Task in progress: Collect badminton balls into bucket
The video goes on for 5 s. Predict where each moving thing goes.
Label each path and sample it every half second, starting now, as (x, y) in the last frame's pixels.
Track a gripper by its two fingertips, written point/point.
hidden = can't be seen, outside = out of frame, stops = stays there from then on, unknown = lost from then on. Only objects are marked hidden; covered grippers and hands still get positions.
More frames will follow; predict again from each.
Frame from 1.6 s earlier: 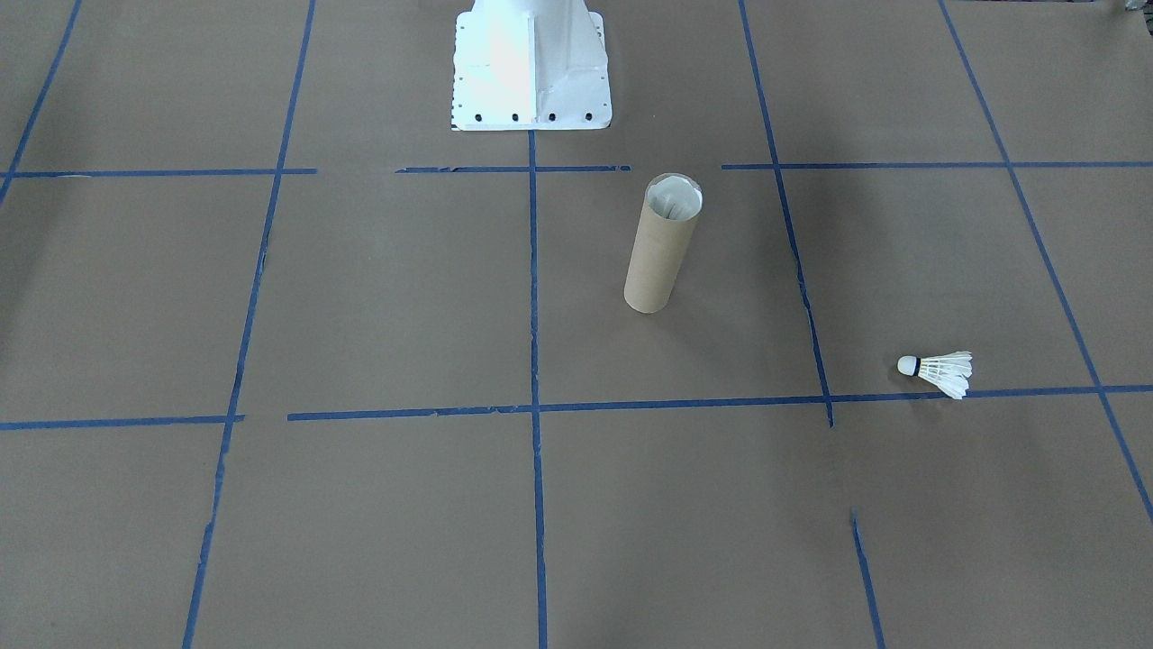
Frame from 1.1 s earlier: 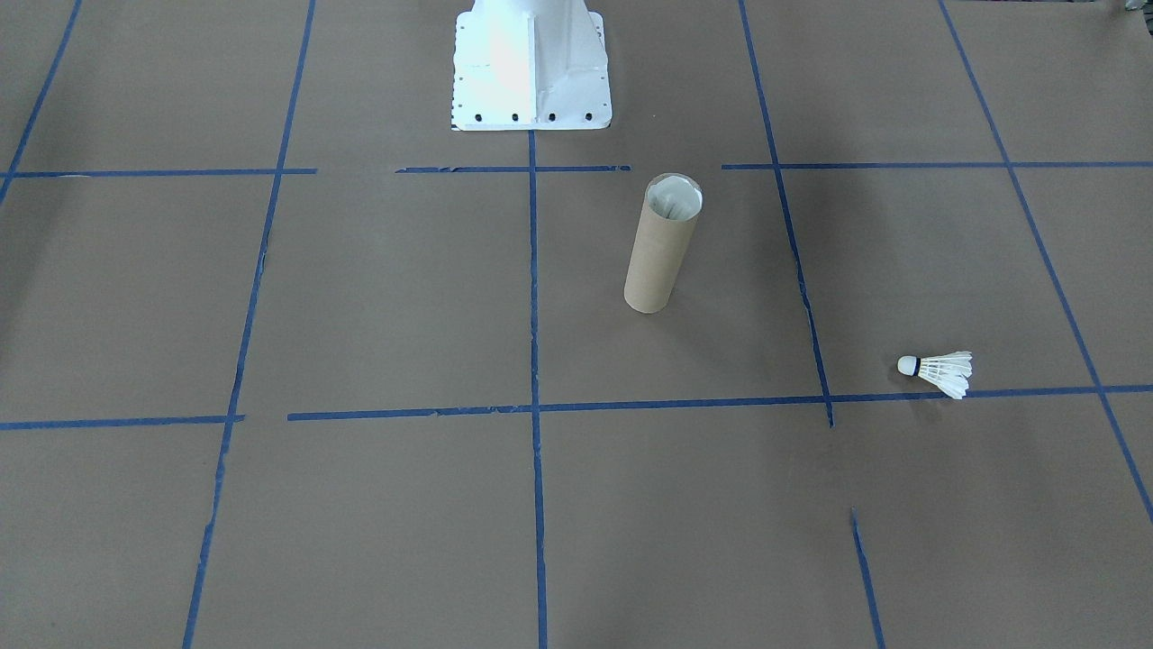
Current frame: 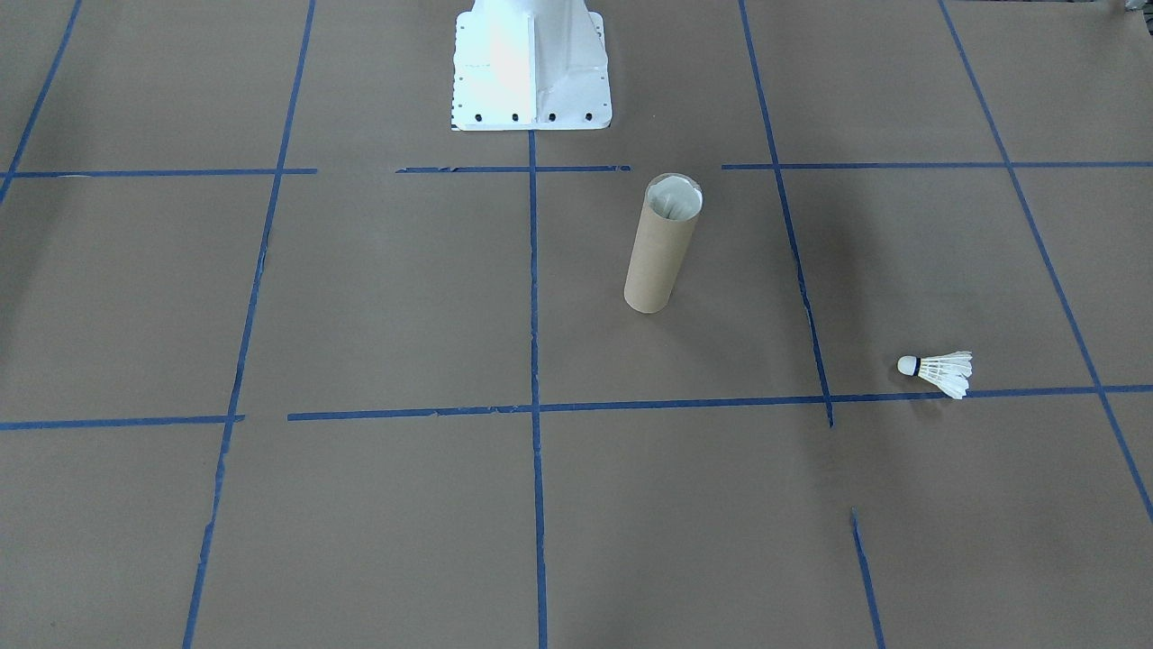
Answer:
white feather shuttlecock: (939, 373) (939, 373) (939, 373) (939, 373) (939, 373) (939, 373) (939, 373) (938, 373) (936, 372) (928, 368) (901, 352)
black two-finger gripper: outside outside (1079, 352)/(1133, 388) (1028, 347)/(1081, 383) (978, 342)/(1030, 379) (951, 340)/(1003, 376) (940, 338)/(991, 375) (935, 342)/(974, 371) (933, 350)/(956, 366) (924, 352)/(935, 359) (894, 337)/(904, 343)

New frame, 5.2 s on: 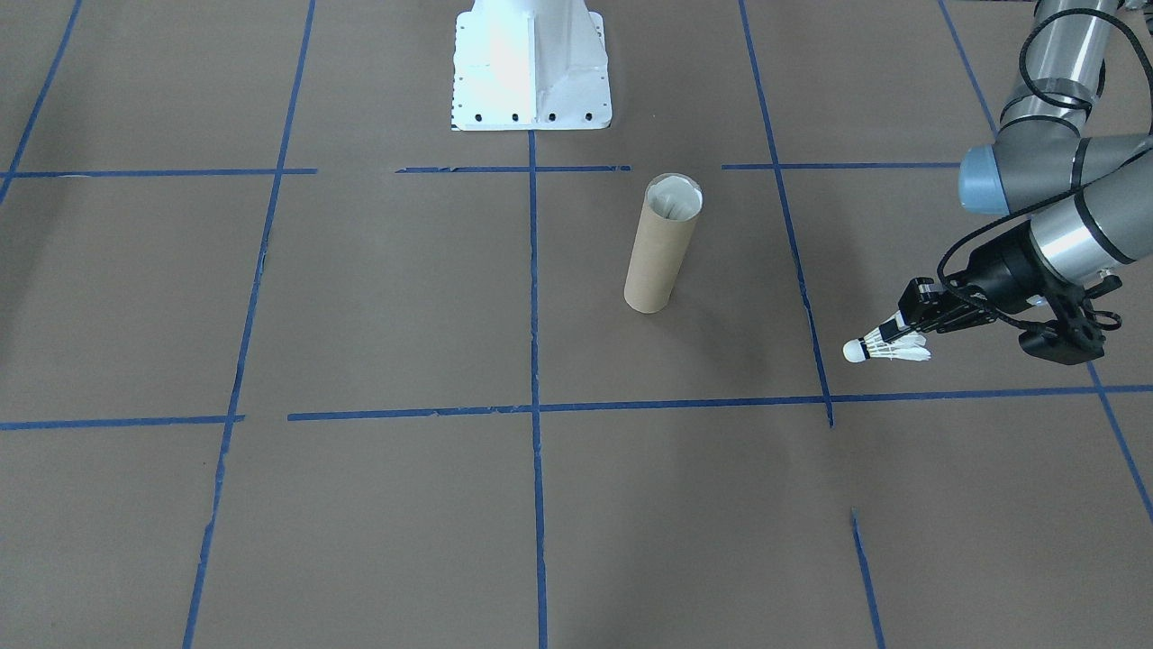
white feather shuttlecock: (890, 346) (858, 295) (810, 233) (753, 165) hidden hidden hidden hidden hidden hidden (674, 197)
black two-finger gripper: (883, 332)/(892, 337) (842, 283)/(851, 288) (793, 223)/(802, 228) (739, 156)/(748, 161) (705, 153)/(715, 157) (679, 175)/(689, 178) (666, 192)/(676, 194) (659, 201)/(683, 196) (644, 208)/(699, 187) (713, 214)/(785, 195) (858, 219)/(937, 221)

